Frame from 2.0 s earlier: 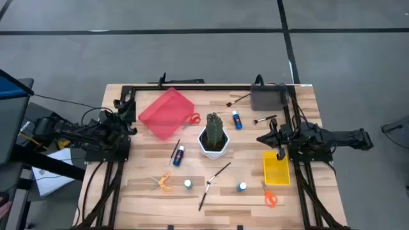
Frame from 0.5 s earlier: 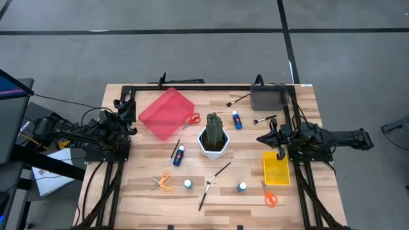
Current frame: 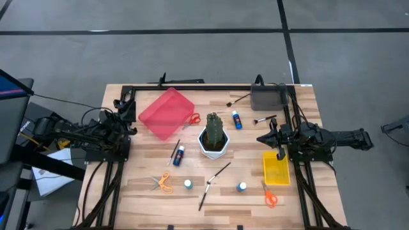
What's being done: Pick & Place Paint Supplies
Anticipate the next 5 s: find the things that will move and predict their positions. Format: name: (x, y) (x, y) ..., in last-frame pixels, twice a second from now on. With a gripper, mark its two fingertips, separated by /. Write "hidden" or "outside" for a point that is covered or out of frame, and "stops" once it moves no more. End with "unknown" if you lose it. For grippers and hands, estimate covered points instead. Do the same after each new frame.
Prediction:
robot's left gripper: (135, 99)/(136, 102) (161, 115)/(161, 117) (166, 124)/(166, 127) (157, 117)/(157, 121) (146, 101)/(148, 104) (150, 99)/(153, 104) (154, 106)/(156, 110) (153, 116)/(155, 121) (148, 114)/(151, 118) (143, 112)/(146, 117) (143, 113)/(146, 118)
robot's right gripper: (256, 139)/(256, 139) (256, 139)/(256, 139) (256, 139)/(256, 139) (256, 139)/(256, 139) (266, 130)/(266, 130) (270, 129)/(269, 126) (255, 144)/(253, 139) (242, 169)/(241, 165) (240, 201)/(242, 199) (252, 214)/(256, 212) (259, 205)/(264, 204)

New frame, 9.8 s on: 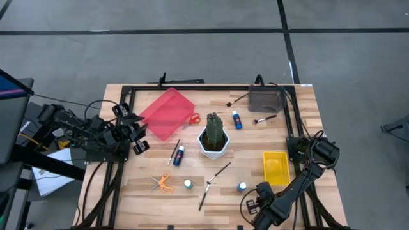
orange-handled scissors: hidden hidden hidden (265, 183) (252, 172) (238, 164) (220, 153) (205, 144) (199, 142) (194, 141) (194, 135)
robot's left gripper: (145, 119)/(148, 124) (145, 119)/(148, 124) (145, 119)/(148, 124) (145, 119)/(148, 124) (145, 119)/(148, 124) (149, 123)/(151, 128) (151, 141)/(152, 146) (156, 149)/(157, 154) (175, 152)/(176, 157) (179, 135)/(183, 146) (179, 137)/(181, 149)
robot's right gripper: (266, 201)/(267, 201) (267, 200)/(267, 200) (264, 197)/(264, 197) (266, 191)/(266, 191) (249, 178)/(249, 178) (236, 169)/(236, 169) (222, 151)/(222, 151) (204, 147)/(204, 147) (196, 145)/(196, 145) (196, 144)/(196, 144) (196, 138)/(196, 138)

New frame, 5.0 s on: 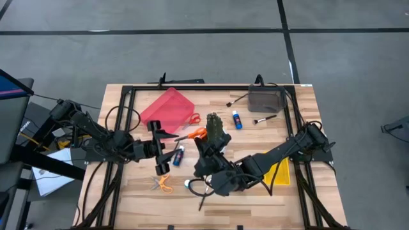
orange-handled scissors: (194, 135) (194, 132) (194, 131) (194, 131) (192, 131) (177, 123) (157, 108) (157, 105) (162, 109) hidden hidden
robot's left gripper: (179, 137)/(181, 149) (181, 127)/(182, 137) (182, 129)/(182, 135) (183, 131)/(183, 131) (184, 128)/(184, 129) (170, 129)/(170, 129) (154, 105)/(154, 106) (161, 99)/(161, 100) (168, 104)/(169, 105) (169, 108)/(169, 108) (170, 112)/(170, 112)
robot's right gripper: (196, 138)/(196, 138) (196, 136)/(196, 136) (195, 135)/(195, 135) (192, 140)/(193, 139) (193, 166)/(195, 160) (218, 186)/(221, 181) (223, 189)/(226, 184) (223, 189)/(227, 183) (227, 187)/(230, 182) stops

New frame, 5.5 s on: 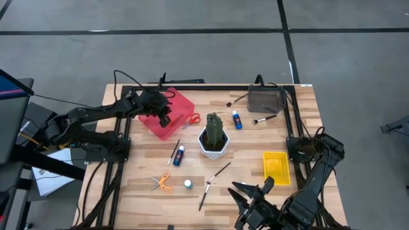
robot's left gripper: (170, 107)/(171, 110) (171, 106)/(173, 110) (177, 145)/(175, 150) (164, 174)/(162, 178) (163, 195)/(161, 198) (166, 192)/(165, 195) (164, 190)/(162, 193) stops
robot's right gripper: (228, 188)/(232, 182) (228, 188)/(232, 183) (232, 191)/(236, 185) (241, 189)/(244, 183) stops

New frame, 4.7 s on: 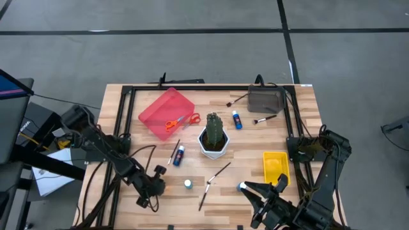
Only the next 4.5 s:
yellow-handled scissors: (160, 183) (161, 180) (170, 163) (174, 125) (173, 102) (172, 102) (170, 106) (169, 110) stops
robot's left gripper: (163, 192)/(163, 192) (166, 187)/(166, 187) (177, 166)/(177, 166) (181, 126)/(181, 126) (180, 102)/(180, 102) (179, 107)/(179, 107) (176, 111)/(176, 111) (176, 113)/(176, 113) (175, 116)/(175, 116) (174, 117)/(174, 117)
robot's right gripper: (241, 188)/(244, 182) (241, 188)/(244, 183) (241, 188)/(245, 182) (245, 181)/(248, 175) (242, 176)/(245, 171) stops

